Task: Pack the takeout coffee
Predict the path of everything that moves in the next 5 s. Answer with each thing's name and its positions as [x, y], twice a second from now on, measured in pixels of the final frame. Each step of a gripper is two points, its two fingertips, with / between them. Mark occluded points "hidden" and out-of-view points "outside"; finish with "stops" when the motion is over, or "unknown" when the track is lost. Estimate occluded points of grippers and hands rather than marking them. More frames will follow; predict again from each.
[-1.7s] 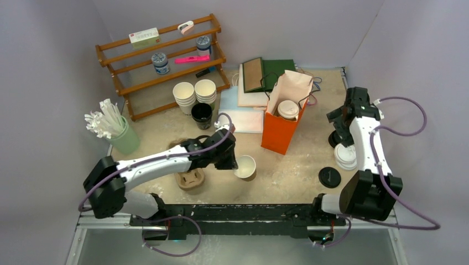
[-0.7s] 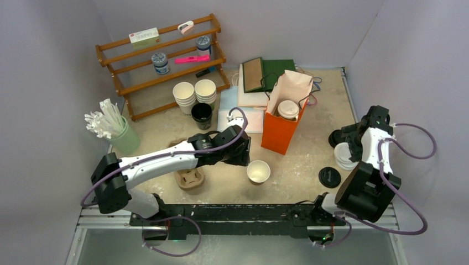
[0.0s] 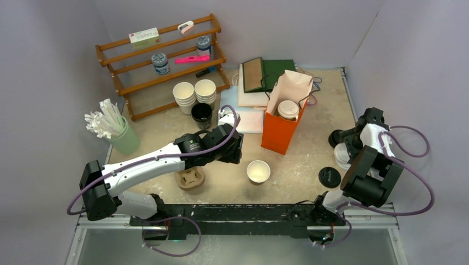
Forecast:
white plastic lid: [345, 154] [346, 154] [341, 154] [334, 152] [328, 151] [321, 150] [315, 149] [309, 148] stops
white plastic lid: [346, 157] [346, 157] [341, 155] [335, 154] [329, 152] [323, 151] [317, 149] [311, 148] stops
left gripper: [238, 163]/[241, 157] [239, 164]/[242, 157] [247, 163]/[249, 157] [256, 162]/[259, 156] [266, 161]/[268, 156] [276, 160]/[277, 155] [286, 159]/[287, 155] [295, 158]/[296, 154] [305, 154]/[306, 151] [309, 154]/[309, 151] [310, 154]/[310, 151]
right gripper: [342, 137]/[351, 157] [343, 137]/[351, 158] [338, 137]/[346, 158] [332, 137]/[340, 158] [325, 137]/[334, 158] [319, 137]/[327, 158] [313, 136]/[321, 158] [306, 136]/[315, 158] stops

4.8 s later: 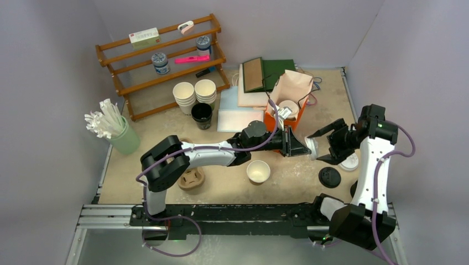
white plastic lid: [310, 148] [310, 146] [311, 144] [309, 143] [306, 145] [304, 146] [297, 153] [295, 158] [295, 162] [295, 167] [294, 172]
white plastic lid: [312, 148] [313, 146] [313, 144] [311, 143] [308, 145] [308, 145] [312, 146] [301, 144] [288, 142] [275, 141] [262, 139]
left gripper: [311, 154]/[311, 151] [308, 155]/[308, 153] [306, 157]/[306, 154] [302, 159]/[302, 156] [301, 154]/[301, 151] [300, 154]/[300, 151] [297, 159]/[297, 156] [286, 155]/[286, 152] [274, 149]/[274, 146] [261, 144]/[261, 139] [248, 138]/[248, 133]
right gripper: [308, 136]/[317, 159] [308, 135]/[317, 157] [309, 134]/[318, 156] [307, 133]/[315, 155] [304, 135]/[312, 157] [305, 135]/[313, 157] [307, 136]/[317, 157] [296, 135]/[306, 155] [283, 133]/[290, 152] [269, 131]/[275, 150] [255, 129]/[260, 147]

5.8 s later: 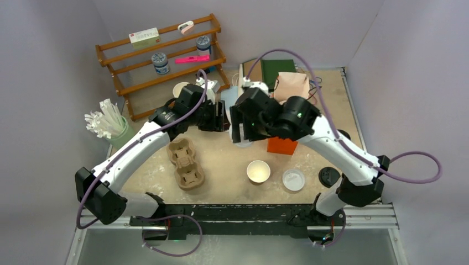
brown paper cup: [258, 173] [258, 173] [258, 173] [258, 173] [258, 173] [257, 173] [252, 171] [240, 164] [237, 156] [237, 152] [239, 151]
white plastic lid: [242, 136] [256, 164] [260, 179] [261, 189] [260, 200] stops
left gripper: [229, 130]/[229, 124] [223, 144]/[222, 140] [226, 151]/[226, 146] [233, 154]/[233, 150] [237, 157]/[236, 154] [242, 161]/[242, 158] [229, 156]/[228, 153] [211, 150]/[212, 146] [208, 150]/[209, 145] stops
right gripper: [234, 126]/[237, 143] [247, 165]/[257, 165] [249, 179]/[262, 174] [247, 182]/[260, 177] [254, 186]/[264, 181] [257, 179]/[262, 177] [256, 172]/[259, 172] [244, 163]/[248, 163] [238, 154]/[242, 154] [237, 156]/[243, 156] [244, 181]/[252, 178]

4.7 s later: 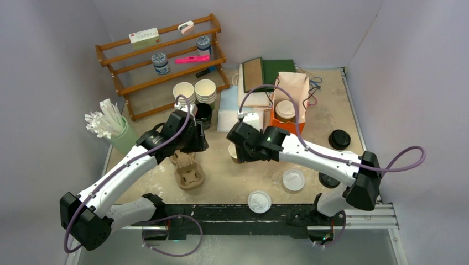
white plastic lid: [259, 201] [259, 201] [259, 201] [260, 202] [256, 199] [245, 184] [231, 160] [217, 136] [214, 134] stops
left gripper: [207, 149]/[207, 145] [207, 148]/[208, 143] [206, 150]/[208, 145] [206, 150]/[208, 145] [207, 150]/[208, 145] [209, 151]/[208, 142] [213, 151]/[209, 134] [217, 151]/[210, 126] [218, 149]/[209, 122] stops
right gripper: [239, 163]/[245, 161] [248, 197]/[259, 194] [245, 204]/[256, 199] [245, 206]/[255, 201] [243, 203]/[251, 199] [235, 188]/[242, 183] [225, 160]/[230, 155] [215, 131]/[218, 127] stops

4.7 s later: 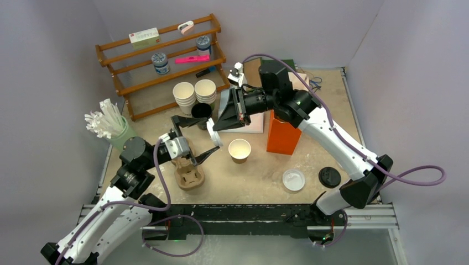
white plastic lid: [214, 134] [213, 133] [213, 133] [215, 133] [215, 135] [215, 135] [215, 135] [219, 130] [237, 141] [237, 146] [237, 151]
left gripper: [219, 147]/[210, 119] [221, 149]/[210, 119] [221, 149]/[210, 119] [221, 150]/[211, 120] [220, 151]/[211, 121] [220, 150]/[211, 122] [219, 149]/[210, 122] [223, 143]/[213, 126] [238, 150]/[241, 130] [241, 152]/[251, 132] [244, 154]/[259, 134]
right gripper: [213, 130]/[215, 125] [213, 128]/[215, 124] [213, 128]/[215, 124] [214, 127]/[216, 124] [215, 129]/[217, 125] [217, 131]/[216, 125] [220, 132]/[215, 125] [241, 122]/[227, 117] [269, 115]/[251, 108] [278, 118]/[261, 109] [285, 122]/[269, 111]

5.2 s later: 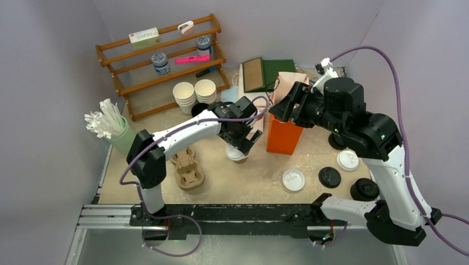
left gripper: [245, 154]/[261, 132] [241, 146]/[254, 123] [200, 130]/[199, 104] [193, 132]/[180, 106] [192, 132]/[181, 106] [188, 129]/[172, 106] [177, 125]/[160, 104] [178, 125]/[160, 104] stops
right gripper: [285, 122]/[269, 111] [284, 125]/[267, 115] [235, 160]/[248, 153] [226, 170]/[238, 161] [222, 169]/[235, 158] [222, 164]/[235, 154] [221, 163]/[233, 153] [220, 161]/[233, 151] [220, 161]/[233, 151] [221, 160]/[234, 150] [226, 153]/[238, 144]

